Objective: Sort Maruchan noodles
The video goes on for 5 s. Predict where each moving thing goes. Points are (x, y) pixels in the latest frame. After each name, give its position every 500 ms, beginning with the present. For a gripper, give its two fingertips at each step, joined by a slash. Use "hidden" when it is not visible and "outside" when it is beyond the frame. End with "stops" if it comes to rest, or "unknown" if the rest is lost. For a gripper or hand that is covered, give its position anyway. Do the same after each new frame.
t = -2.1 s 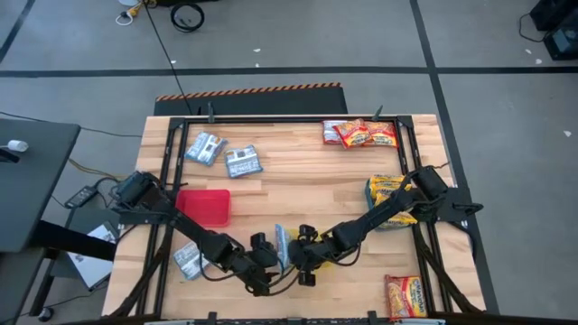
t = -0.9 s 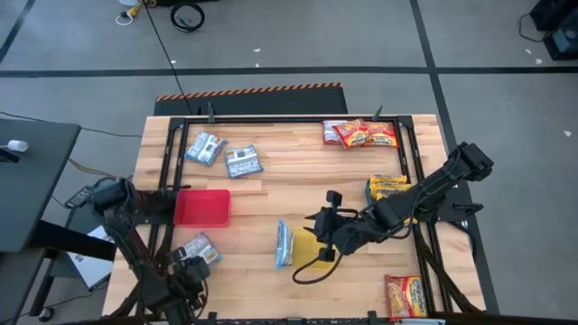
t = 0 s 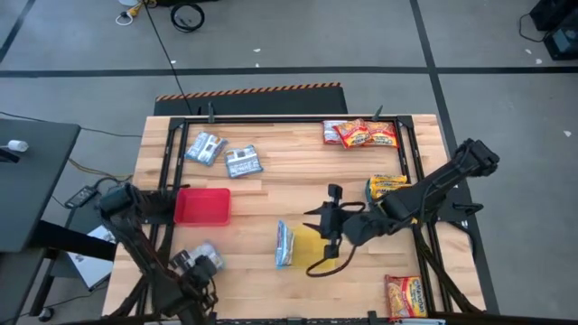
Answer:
blue noodle packet: (202, 259) (239, 259) (280, 236) (288, 231) (303, 225) (307, 224) (310, 230) (303, 242) (301, 245) (302, 244) (303, 241)
robot's left gripper: (203, 274)/(203, 274) (233, 263)/(233, 264) (264, 240)/(264, 240) (265, 239)/(265, 240) (281, 216)/(281, 216) (259, 179)/(260, 193) (218, 195)/(220, 208) (240, 236)/(238, 248) (267, 242)/(266, 253) (280, 246)/(278, 257) (279, 245)/(277, 255)
robot's right gripper: (304, 223)/(304, 214) (306, 231)/(306, 220) (307, 247)/(309, 224) (294, 249)/(288, 211) (303, 245)/(292, 221) (291, 230)/(290, 219) (310, 241)/(317, 239) (301, 244)/(309, 247) (300, 243)/(307, 245) (300, 242)/(308, 244) (291, 240)/(306, 242)

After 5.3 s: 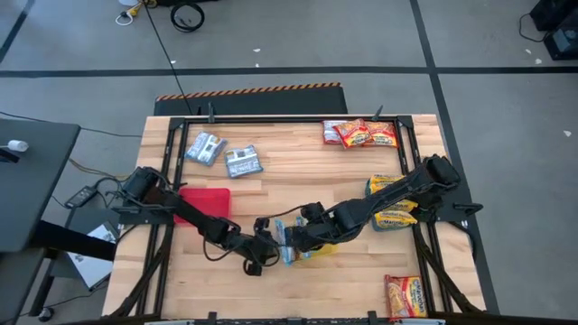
blue noodle packet: (243, 162) (243, 162) (243, 162) (243, 162) (243, 162) (243, 162) (243, 161) (247, 162) (258, 165) (265, 169) (266, 177)
robot's left gripper: (278, 244)/(277, 255) (279, 247)/(277, 257) (283, 239)/(281, 250) (273, 236)/(271, 247) (240, 194)/(245, 204) (240, 152)/(255, 161) (239, 160)/(246, 175) (240, 164)/(243, 171) (252, 169)/(252, 170) (249, 167)/(249, 167) (261, 179)/(261, 180)
robot's right gripper: (294, 239)/(308, 238) (314, 243)/(316, 231) (301, 246)/(301, 236) (316, 242)/(315, 231) (322, 227)/(322, 215) (333, 218)/(334, 200) (345, 214)/(348, 196) (344, 209)/(348, 191) (336, 226)/(339, 206) (312, 220)/(314, 191) (286, 209)/(283, 187)

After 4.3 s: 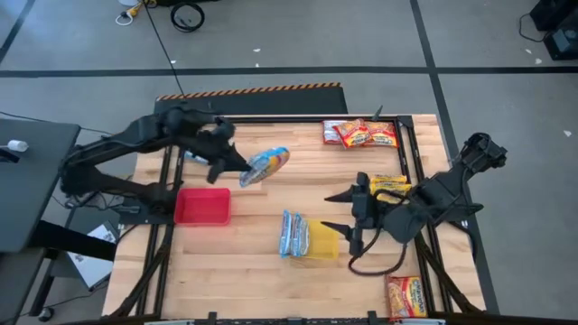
blue noodle packet: (265, 166) (266, 174) (274, 189) (281, 200) (285, 202) (294, 209) (316, 225) (322, 228) (315, 226) (308, 227) (305, 227)
robot's left gripper: (252, 169)/(252, 170) (252, 171)/(253, 171) (271, 193)/(271, 193) (276, 204)/(276, 205) (282, 206)/(282, 207) (266, 186)/(267, 194) (236, 168)/(239, 178) (247, 212)/(248, 222) (270, 230)/(271, 240) (277, 224)/(278, 234) (277, 222)/(278, 231)
robot's right gripper: (321, 221)/(325, 199) (296, 207)/(297, 181) (284, 208)/(280, 189) (286, 208)/(281, 189) (290, 208)/(286, 191) (290, 214)/(290, 204) (318, 235)/(326, 232) (317, 231)/(325, 231) (318, 219)/(325, 219) (304, 229)/(314, 228) (299, 224)/(313, 220)

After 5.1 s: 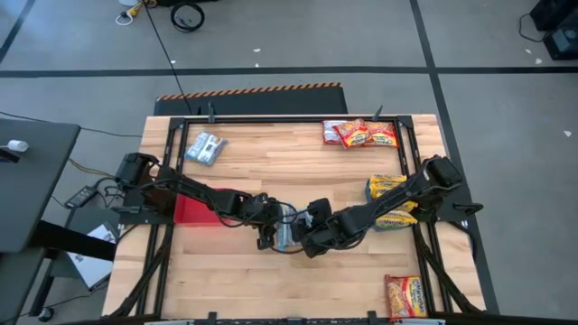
blue noodle packet: (282, 227) (285, 223) (284, 225) (276, 238) (277, 242) (272, 249) stops
blue noodle packet: (293, 226) (297, 224) (294, 226) (286, 238) (287, 242) (282, 249) stops
blue noodle packet: (304, 227) (310, 227) (307, 227) (297, 238) (298, 242) (293, 249) stops
yellow plastic tray: (307, 229) (310, 227) (309, 228) (303, 237) (304, 241) (301, 247) stops
robot's left gripper: (277, 221)/(278, 231) (279, 217)/(281, 226) (278, 219)/(280, 228) (270, 237)/(271, 246) (272, 233)/(272, 243) (266, 244)/(267, 254) (252, 230)/(252, 239) (224, 155)/(233, 164) (211, 146)/(221, 154) (206, 150)/(215, 157) (211, 159)/(211, 160)
robot's right gripper: (298, 223)/(313, 219) (320, 228)/(323, 211) (317, 242)/(314, 227) (307, 242)/(306, 226) (316, 249)/(314, 234) (306, 260)/(304, 245) (308, 242)/(307, 225) (310, 227)/(314, 210) (319, 247)/(324, 231) (324, 253)/(329, 237) (324, 246)/(328, 229)

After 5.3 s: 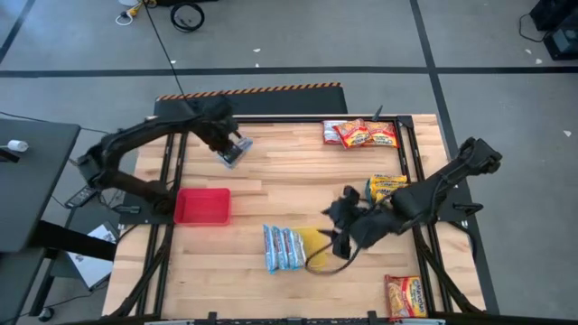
blue noodle packet: (233, 151) (259, 155) (277, 174) (286, 186) (291, 185) (295, 189) (299, 211) (303, 233) (306, 247) stops
robot's left gripper: (233, 154)/(233, 155) (258, 148)/(258, 148) (256, 177)/(256, 178) (279, 196)/(278, 196) (284, 184)/(281, 188) (258, 165)/(252, 176) (231, 186)/(233, 196) (227, 216)/(229, 226) (241, 234)/(243, 244) (241, 238)/(242, 248) (258, 234)/(258, 243)
robot's right gripper: (318, 231)/(322, 213) (307, 183)/(314, 163) (298, 194)/(293, 162) (295, 212)/(284, 183) (291, 196)/(287, 184) (293, 186)/(295, 177) (312, 232)/(319, 231) (310, 241)/(318, 242) (303, 241)/(313, 242) (306, 247)/(321, 243) (327, 256)/(326, 239)

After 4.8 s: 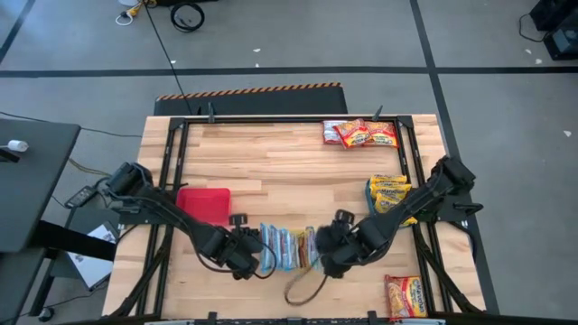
blue noodle packet: (266, 247) (273, 250) (273, 254) (274, 255) (271, 262) (267, 264) stops
blue noodle packet: (276, 247) (283, 251) (283, 254) (284, 255) (282, 261) stops
blue noodle packet: (288, 248) (294, 253) (294, 255) (295, 255) (292, 261) stops
blue noodle packet: (308, 247) (306, 253) (305, 255) (307, 255) (305, 260) stops
yellow plastic tray: (294, 247) (298, 251) (300, 254) (300, 255) (296, 261) stops
red and orange noodle packet: (406, 297) (406, 297) (406, 297) (406, 297) (406, 297) (406, 297) (406, 297) (406, 297) (347, 256) (324, 216) (310, 192)
robot's left gripper: (252, 237)/(252, 247) (269, 237)/(269, 247) (270, 245)/(270, 255) (265, 220)/(266, 229) (268, 225)/(269, 235) (249, 210)/(250, 219) (273, 201)/(275, 211) (273, 214)/(274, 225) (272, 218)/(273, 229) (272, 207)/(275, 217) (252, 206)/(256, 213)
robot's right gripper: (323, 251)/(327, 233) (316, 262)/(316, 245) (312, 264)/(312, 247) (331, 231)/(332, 215) (320, 242)/(322, 227) (335, 250)/(336, 234) (383, 310)/(396, 300) (404, 305)/(410, 290) (349, 263)/(350, 248) (322, 204)/(320, 190) (325, 179)/(332, 170)

